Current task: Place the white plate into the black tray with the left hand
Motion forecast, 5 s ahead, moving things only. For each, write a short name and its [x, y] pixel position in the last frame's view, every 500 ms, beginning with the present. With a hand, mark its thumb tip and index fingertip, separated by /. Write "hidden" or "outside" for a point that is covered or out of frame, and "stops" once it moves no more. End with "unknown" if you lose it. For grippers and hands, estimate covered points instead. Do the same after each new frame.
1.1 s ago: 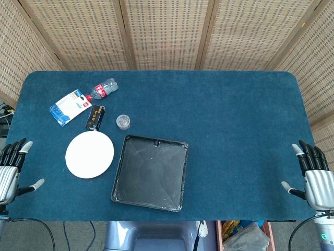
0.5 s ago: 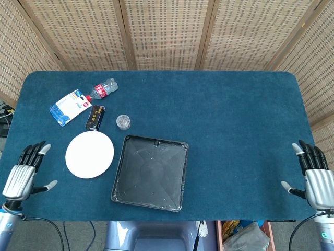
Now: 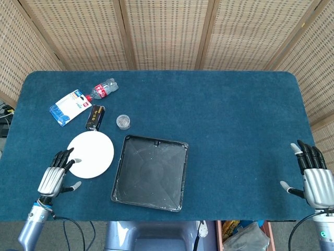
white round plate: [90, 154] [90, 154] [90, 151] [90, 148] [92, 140] [116, 144] [140, 157] [146, 166] [143, 172] [141, 177] [144, 178]
left robot hand: [80, 183]/[80, 161] [84, 180]/[84, 161] [83, 174]/[84, 165] [82, 167]/[83, 162] [80, 153]/[81, 149] [103, 155]/[104, 152] [128, 167]/[129, 163] [133, 178]/[136, 157] [129, 188]/[135, 150] [124, 196]/[136, 159] [124, 203]/[141, 167]
right robot hand: [281, 182]/[292, 144] [280, 182]/[290, 144] [280, 182]/[290, 144] [279, 182]/[289, 145] [279, 183]/[289, 145] [280, 182]/[290, 145] [281, 182]/[290, 144] [280, 183]/[289, 145] [278, 183]/[286, 145] [276, 183]/[283, 146] [276, 183]/[283, 145]

